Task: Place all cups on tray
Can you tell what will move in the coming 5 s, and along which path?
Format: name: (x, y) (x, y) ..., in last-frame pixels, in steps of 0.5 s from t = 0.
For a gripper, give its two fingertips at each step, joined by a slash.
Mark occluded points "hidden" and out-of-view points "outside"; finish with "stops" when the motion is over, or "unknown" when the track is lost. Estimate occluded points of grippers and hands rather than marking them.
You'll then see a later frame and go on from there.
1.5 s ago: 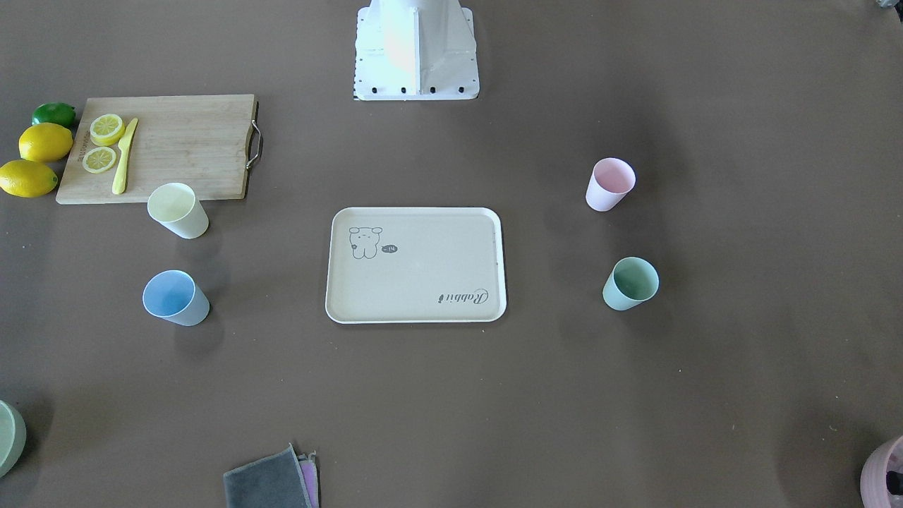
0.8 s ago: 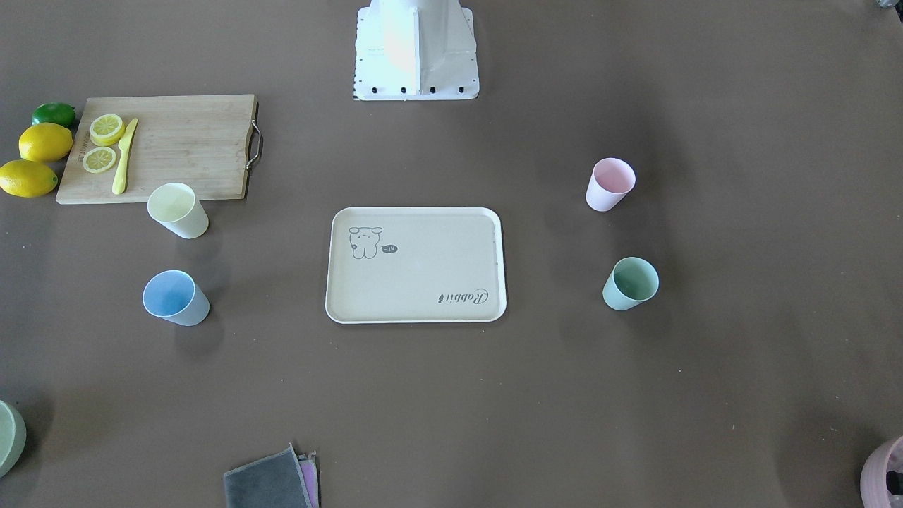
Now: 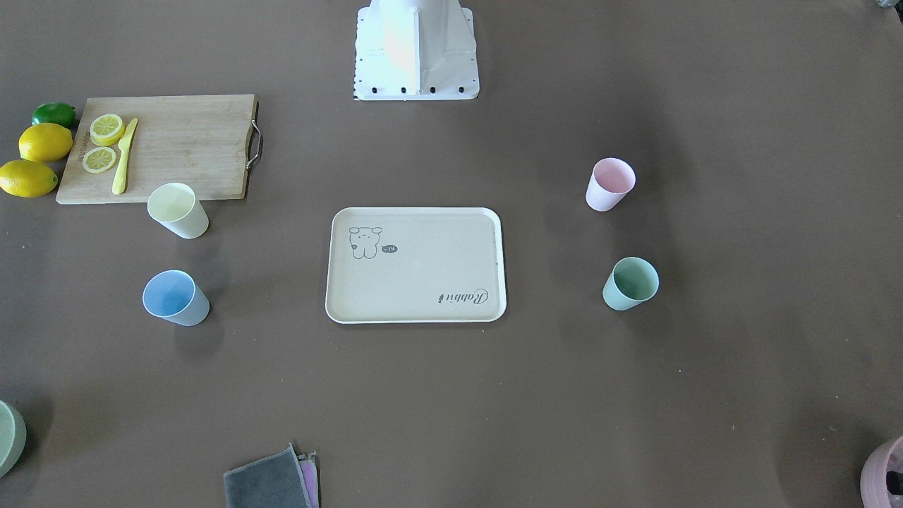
robot's left gripper: outside outside outside outside outside/(871, 197) (836, 212)/(792, 192) (815, 223)/(768, 201) (810, 230)/(762, 212) (809, 230)/(761, 213) stops
robot's right gripper: outside outside outside outside outside outside (49, 228)/outside (122, 213)/(73, 228) (167, 210)/(120, 222) (172, 210)/(139, 219) (162, 213)/(161, 214)

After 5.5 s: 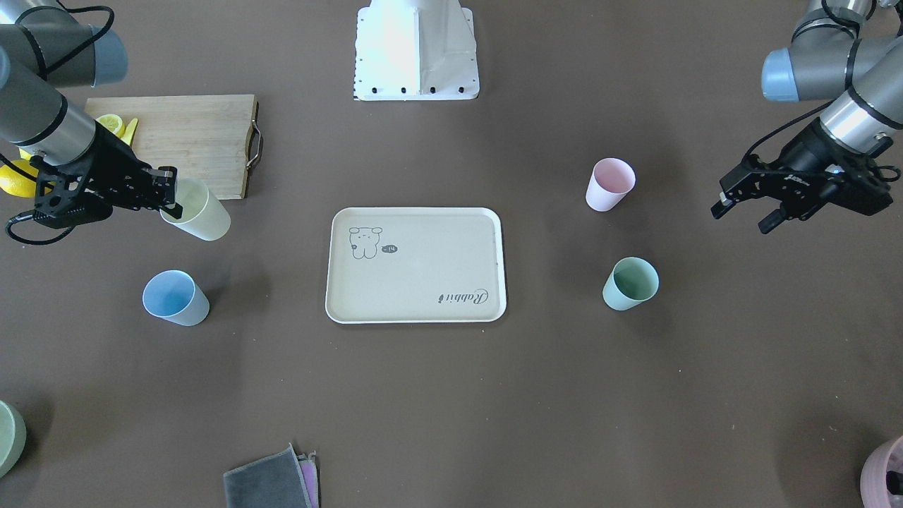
pale yellow cup: (196, 210) (234, 213) (271, 216) (290, 215) (309, 215) (328, 215) (343, 224) (359, 234) stops
pink cup: (610, 185) (610, 185) (609, 185) (607, 181) (605, 178) (601, 175) (567, 183) (533, 191) (502, 204) (473, 221) (464, 221)
robot's left gripper: (762, 230)/(717, 215) (689, 222)/(645, 209) (664, 208)/(622, 195) (653, 197)/(613, 185) (634, 196)/(622, 192) (617, 180)/(616, 180) (586, 187)/(584, 187) (561, 196)/(560, 195) (520, 210)/(519, 210) (492, 227)/(491, 227) (484, 223)/(482, 223)
robot's right gripper: (178, 214)/(177, 214) (227, 216)/(225, 216) (256, 221)/(255, 221) (274, 223)/(272, 223) (294, 224)/(292, 224) (317, 220)/(315, 221) (341, 233)/(339, 234) (355, 243)/(340, 245) (353, 244)/(303, 250) (291, 269)/(236, 271) (211, 290)/(150, 291)

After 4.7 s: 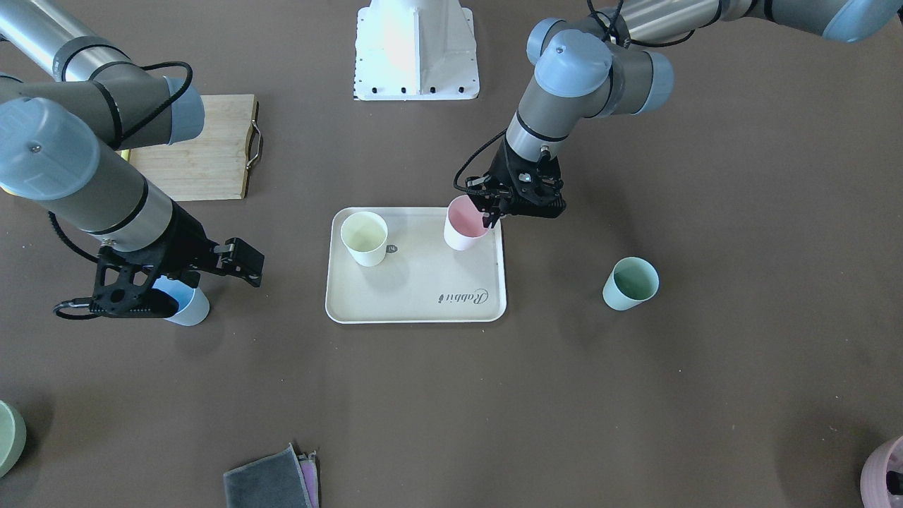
blue cup: (175, 298) (175, 298) (175, 298) (175, 298) (175, 298) (177, 297) (188, 293) (229, 285) (275, 280) (324, 282) (344, 282)
robot's left gripper: (486, 226)/(485, 226) (483, 221)/(480, 221) (499, 220)/(465, 218) (507, 207)/(461, 203) (509, 205)/(463, 200) (511, 204)/(465, 200) (524, 209)/(479, 203) (620, 247)/(572, 237) (673, 274)/(625, 263) (708, 294)/(659, 283) (716, 303)/(667, 291)
robot's right gripper: (259, 279)/(202, 281) (187, 293)/(126, 293) (167, 294)/(106, 294) (165, 290)/(107, 292) (164, 288)/(111, 291) (166, 291)/(148, 292) (158, 292)/(156, 292) (198, 281)/(196, 281) (256, 276)/(254, 277) (309, 282)/(307, 282) (334, 285)/(332, 285)

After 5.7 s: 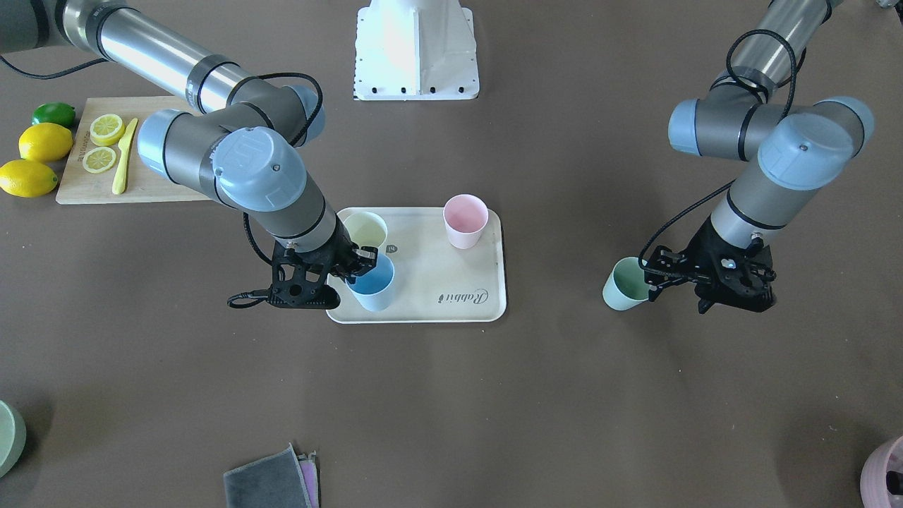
green cup: (631, 284) (630, 284) (629, 285) (628, 285) (582, 280) (535, 275) (498, 274) (472, 277) stops
robot's left gripper: (699, 311)/(652, 299) (688, 300)/(643, 288) (668, 293)/(628, 283) (645, 296)/(642, 296) (627, 295)/(625, 295) (555, 285)/(553, 285) (494, 285)/(492, 284) (485, 289)/(483, 288) (485, 283)/(479, 282) (535, 288)/(484, 279) (688, 310)/(628, 298)
robot's right gripper: (351, 277)/(349, 277) (353, 275)/(351, 275) (354, 274)/(352, 274) (370, 273)/(341, 273) (368, 279)/(314, 277) (327, 285)/(271, 280) (272, 292)/(214, 290) (255, 295)/(197, 293) (248, 296)/(191, 293) (212, 298)/(154, 297) (71, 289)/(10, 292)

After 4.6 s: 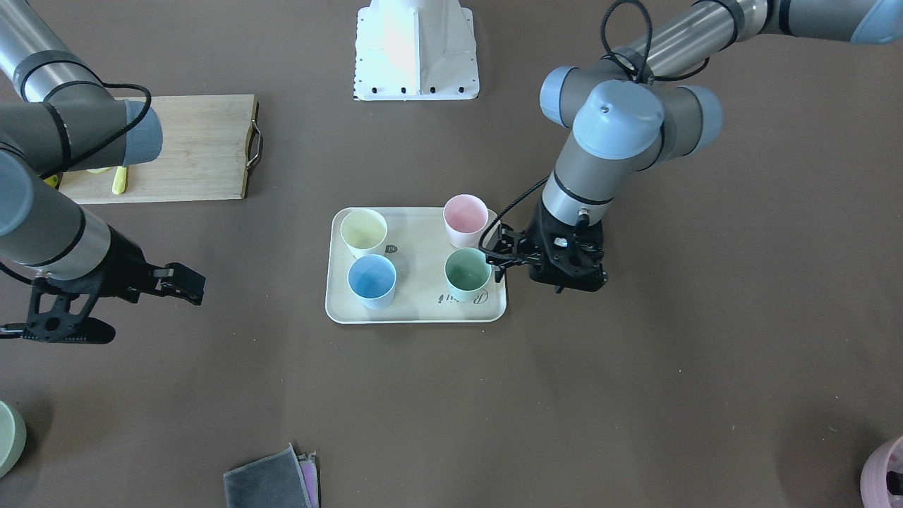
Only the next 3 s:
robot's left gripper: (546, 290)/(492, 280) (707, 312)/(646, 299) (884, 295)/(816, 282) outside outside stops
robot's right gripper: (201, 298)/(143, 297) (54, 287)/outside outside outside outside outside outside

